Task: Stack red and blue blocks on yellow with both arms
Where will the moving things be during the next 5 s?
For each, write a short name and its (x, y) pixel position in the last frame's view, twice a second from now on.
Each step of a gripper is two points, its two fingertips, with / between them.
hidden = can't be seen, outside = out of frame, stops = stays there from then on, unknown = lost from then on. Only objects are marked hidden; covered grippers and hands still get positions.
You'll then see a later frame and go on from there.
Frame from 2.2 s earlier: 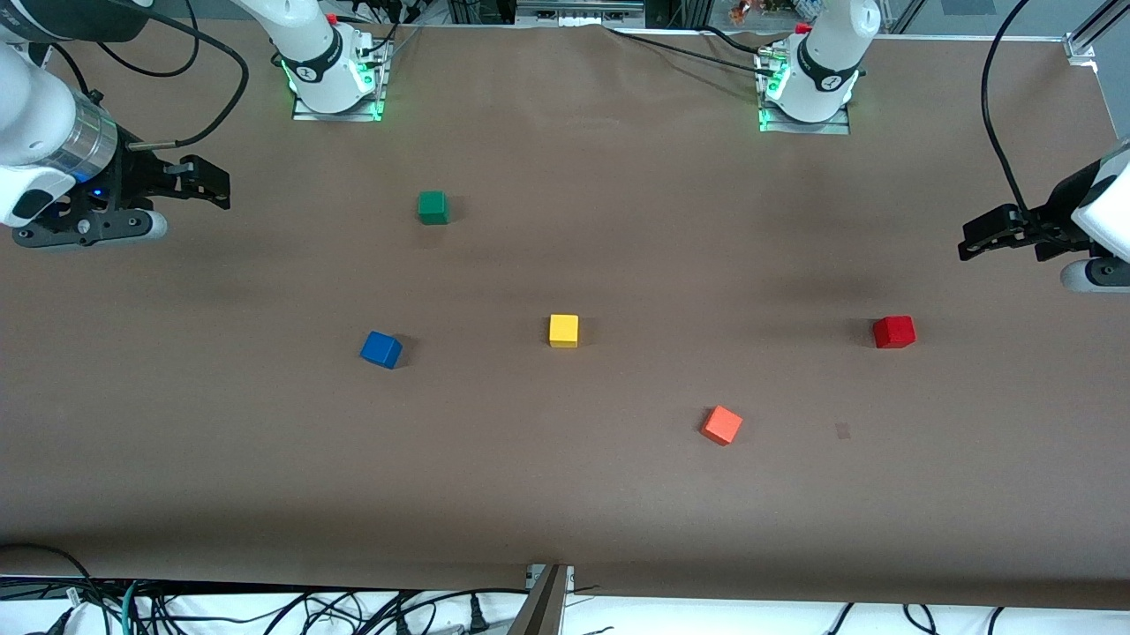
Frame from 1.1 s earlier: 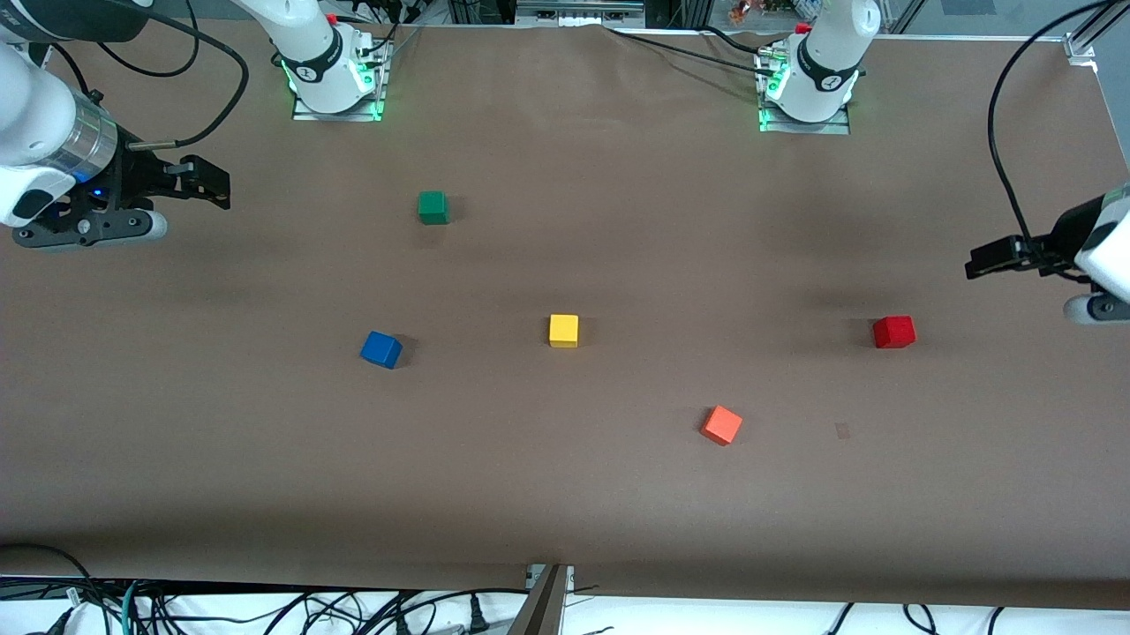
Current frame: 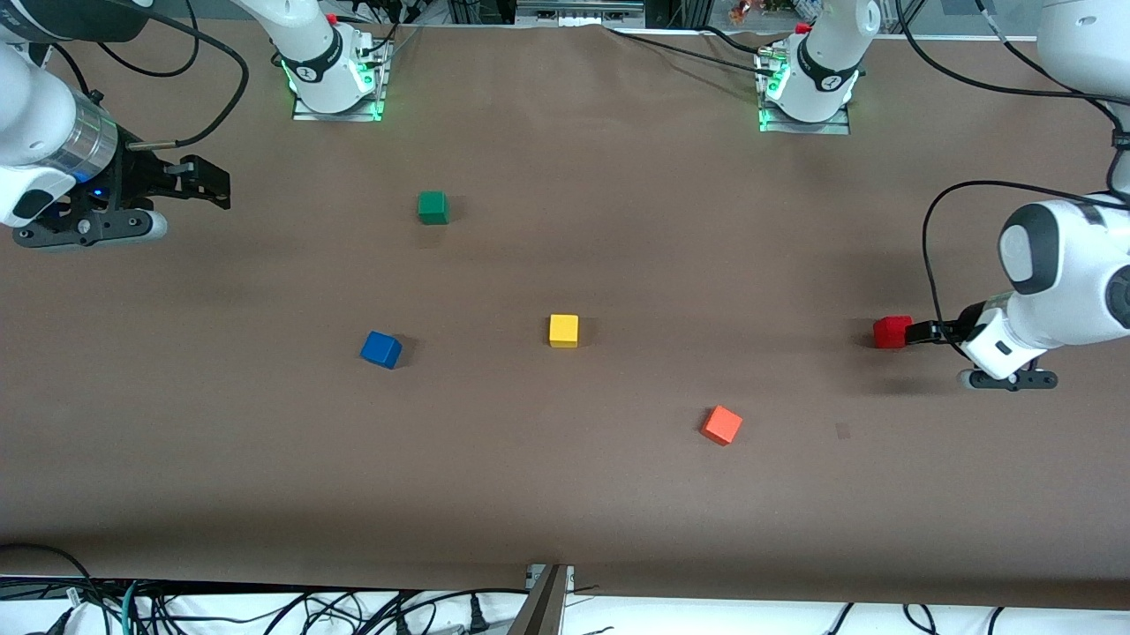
red block: (893, 332) (893, 332) (893, 332) (890, 332) (854, 344) (734, 330) (605, 305) (571, 307) (566, 316) stops
robot's left gripper: (908, 339)/(958, 340) (886, 333)/(933, 334) (875, 335)/(920, 336) (882, 337)/(909, 337) (868, 348)/(895, 350) (729, 340)/(759, 340) (577, 297)/(607, 301) (551, 301)/(579, 305) (547, 313)/(575, 314) stops

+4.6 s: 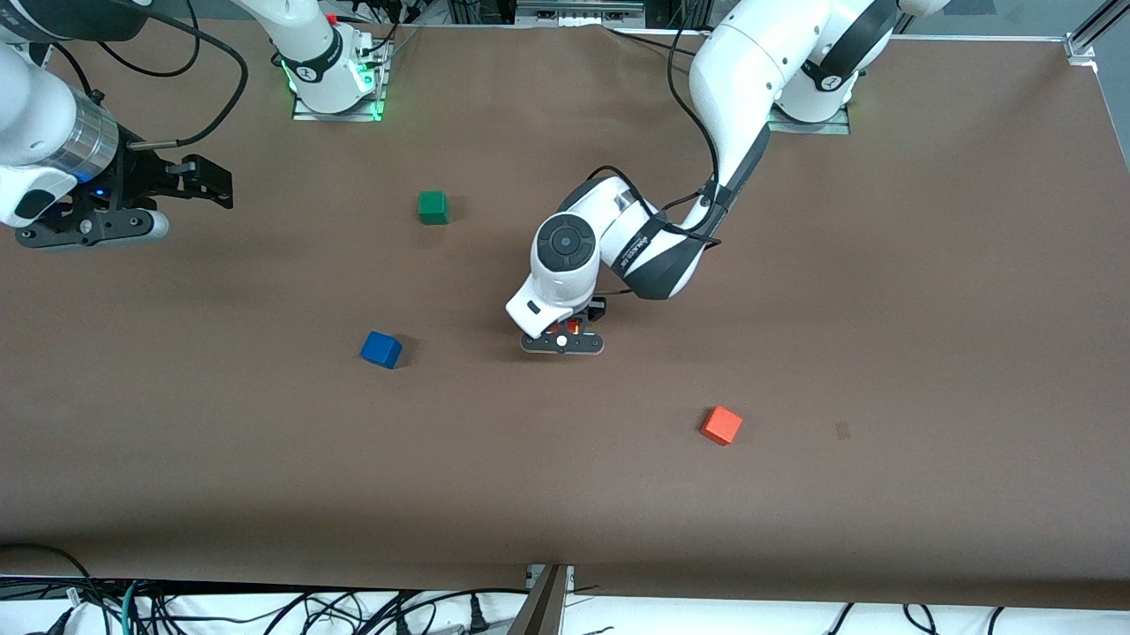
robot's left gripper: (547, 317)/(575, 318) (545, 320)/(573, 321) (546, 322)/(574, 323) (541, 325)/(586, 326) (567, 342)/(617, 339) (677, 379)/(734, 373) (844, 387)/(905, 369) (960, 336)/(1029, 322) (975, 322)/(1042, 305) (977, 301)/(1046, 285) (959, 248)/(1029, 233)
robot's right gripper: (159, 210)/(228, 202) (156, 210)/(225, 203) (156, 210)/(225, 203) (156, 210)/(225, 203) (177, 227)/(244, 218) (232, 276)/(290, 269) (319, 340)/(368, 346) (335, 348)/(380, 355) (348, 348)/(393, 356) (360, 347)/(388, 353) (369, 347)/(394, 351)

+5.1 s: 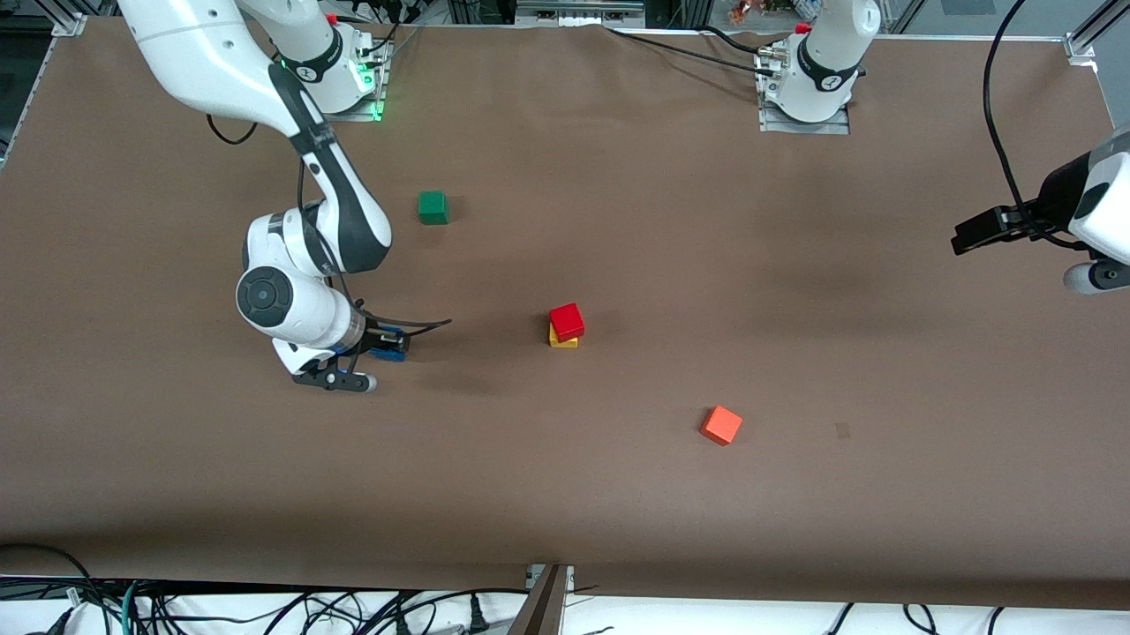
blue block: (388, 344) (463, 307) (551, 270) (562, 285) (567, 299) (567, 306) stops
robot's right gripper: (373, 343)/(399, 347) (443, 307)/(471, 307) (540, 275)/(569, 268) (547, 294)/(575, 286) (552, 300)/(580, 293) (556, 306)/(584, 298) (558, 315)/(586, 307) (556, 316)/(584, 309) (554, 317)/(581, 309) (550, 319)/(579, 312) (545, 321)/(585, 310)

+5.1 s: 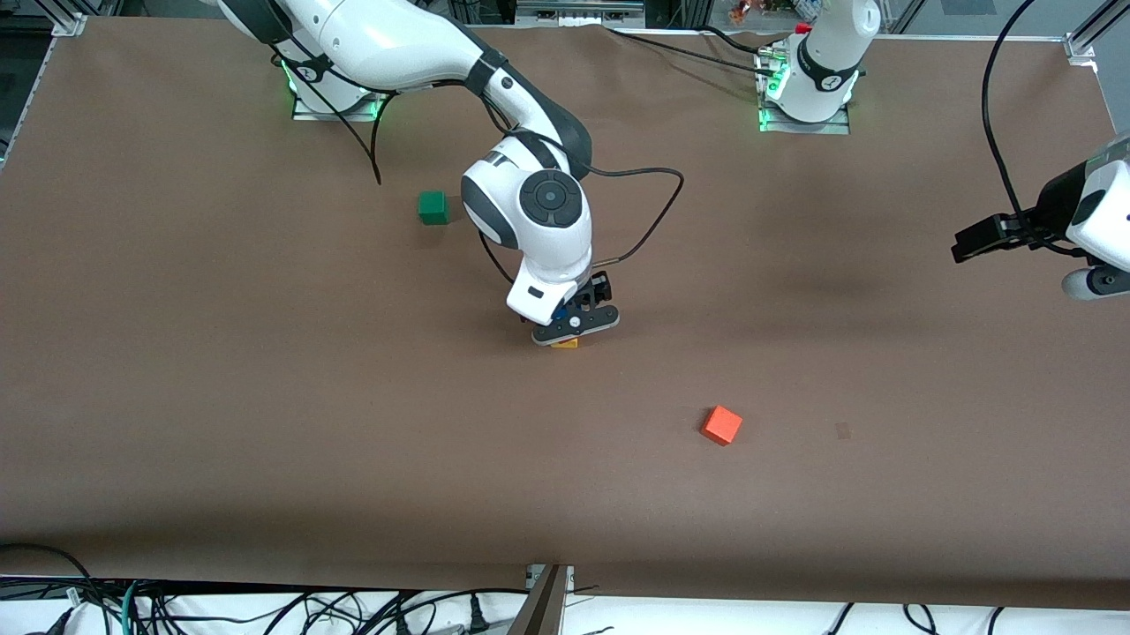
robot's right gripper: (541, 321)/(588, 309) (536, 316)/(587, 304) (529, 308)/(582, 297) (494, 315)/(553, 306) (488, 309)/(549, 300) (489, 308)/(549, 299) (491, 301)/(551, 292) (408, 305)/(473, 298) (289, 276)/(356, 276) (202, 229)/(269, 232) (149, 216)/(215, 220)

